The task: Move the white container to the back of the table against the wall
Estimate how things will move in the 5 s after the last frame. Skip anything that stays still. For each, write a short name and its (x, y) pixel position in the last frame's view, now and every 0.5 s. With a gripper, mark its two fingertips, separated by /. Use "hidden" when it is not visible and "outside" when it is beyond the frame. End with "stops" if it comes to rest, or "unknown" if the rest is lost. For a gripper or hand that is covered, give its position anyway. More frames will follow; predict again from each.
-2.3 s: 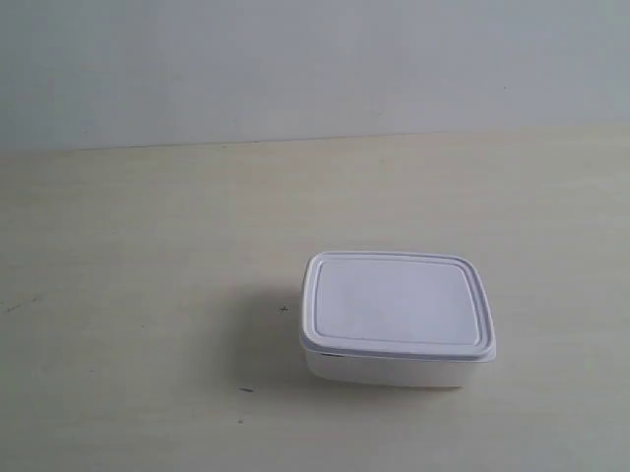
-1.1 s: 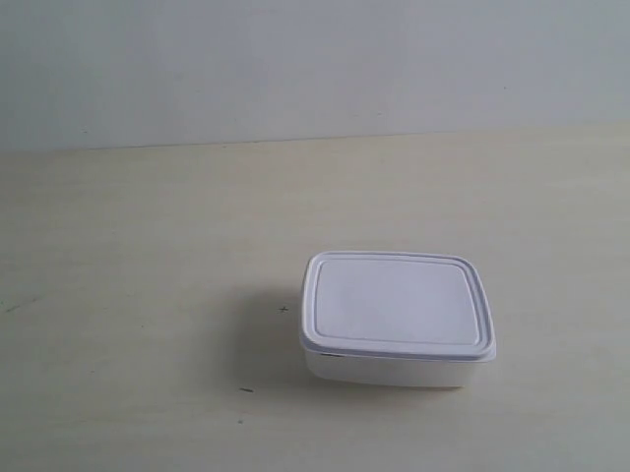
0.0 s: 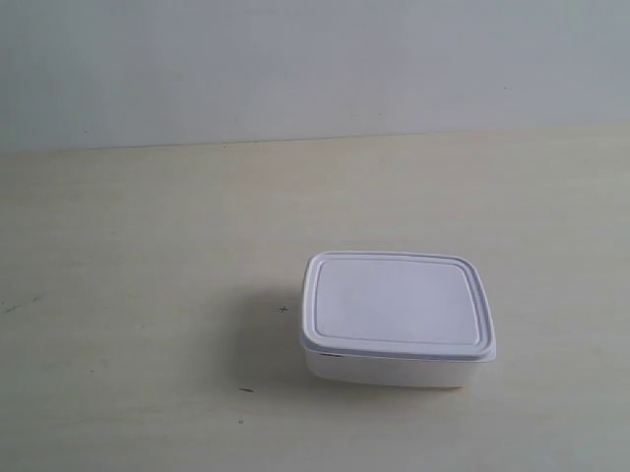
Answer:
robot's left gripper: outside outside outside outside (18, 138)/(18, 138) (214, 254)/(215, 254) (334, 404)/(335, 404) (319, 410)/(320, 410) (354, 414)/(355, 415) (376, 399)/(377, 399) (351, 378)/(351, 379)
robot's right gripper: outside outside outside (614, 169)/(615, 170) (522, 203)/(522, 203) (495, 241)/(496, 241) (416, 340)/(417, 339) (411, 404)/(412, 404) (429, 411)/(430, 410) (451, 398)/(452, 398) (458, 374)/(459, 374)

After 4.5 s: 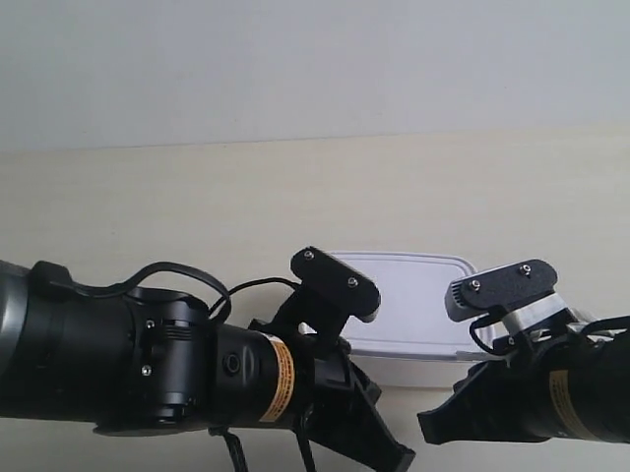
white lidded container: (397, 318) (394, 306) (391, 294) (389, 284) (388, 275) (386, 265) (392, 250) (390, 231) (389, 214) (390, 199) (389, 188)
robot's left gripper: (376, 399)/(377, 399) (351, 378)/(351, 379) (353, 356)/(353, 357) (340, 329)/(341, 330) (345, 321)/(346, 321) (333, 311)/(333, 311) (344, 293)/(345, 294) (343, 270)/(343, 270) (341, 240)/(341, 240) (347, 228)/(348, 228) (349, 215)/(350, 215)
robot's right gripper: (451, 398)/(452, 398) (458, 374)/(459, 374) (457, 362)/(458, 361) (445, 335)/(446, 334) (442, 328)/(443, 328) (439, 321)/(440, 320) (437, 288)/(438, 288) (422, 276)/(423, 275) (411, 250)/(412, 249) (405, 237)/(406, 237) (407, 217)/(408, 216)

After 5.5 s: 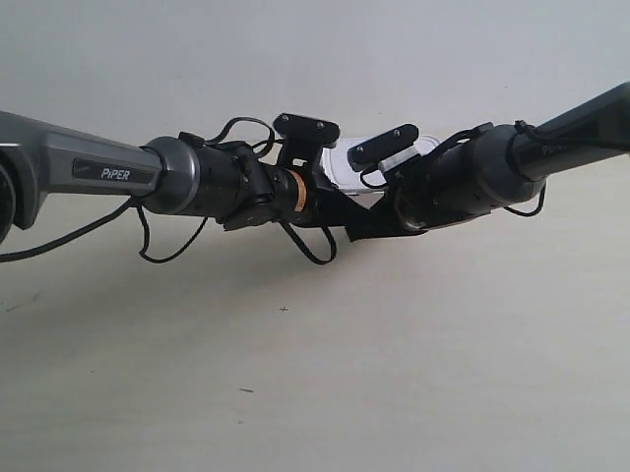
white lidded container: (385, 177) (383, 169) (382, 161) (380, 153) (379, 149) (378, 145) (377, 143) stops
robot's left gripper: (337, 205)/(338, 206) (336, 205)/(336, 205) (315, 216)/(316, 216) (301, 219)/(302, 219) (299, 229)/(300, 229) (290, 253)/(290, 253) (273, 290)/(273, 290) (276, 318)/(276, 318) (263, 327)/(264, 328) stops
robot's right gripper: (394, 217)/(394, 217) (383, 204)/(383, 203) (371, 201)/(371, 201) (366, 190)/(366, 189) (368, 183)/(368, 183) (378, 174)/(379, 174) (370, 165)/(371, 165) (369, 162)/(369, 162) (367, 163)/(368, 163) (372, 165)/(372, 165) (373, 187)/(373, 187)

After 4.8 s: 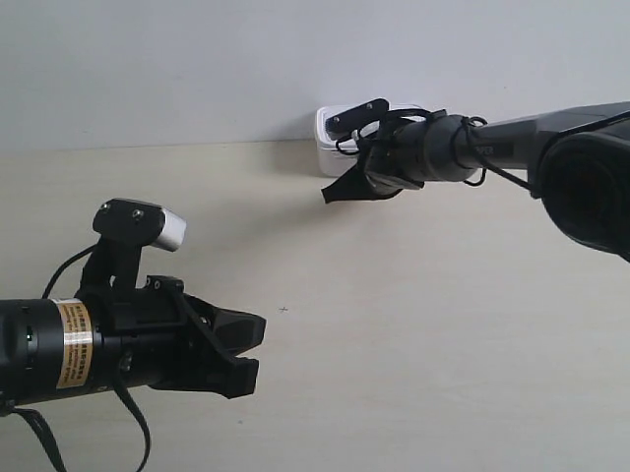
robot's left gripper: (263, 329)/(263, 329) (253, 352)/(254, 353) (236, 381)/(236, 382) (205, 426)/(206, 426) (169, 444)/(170, 445) (162, 452)/(162, 452) (143, 436)/(144, 436) (85, 405)/(86, 405) (32, 385)/(33, 386) outside outside
robot's right gripper: (371, 185)/(371, 185) (390, 182)/(391, 181) (433, 183)/(434, 183) (470, 202)/(471, 201) (476, 268)/(477, 268) (535, 331)/(536, 330) (584, 342)/(584, 341) outside outside stops

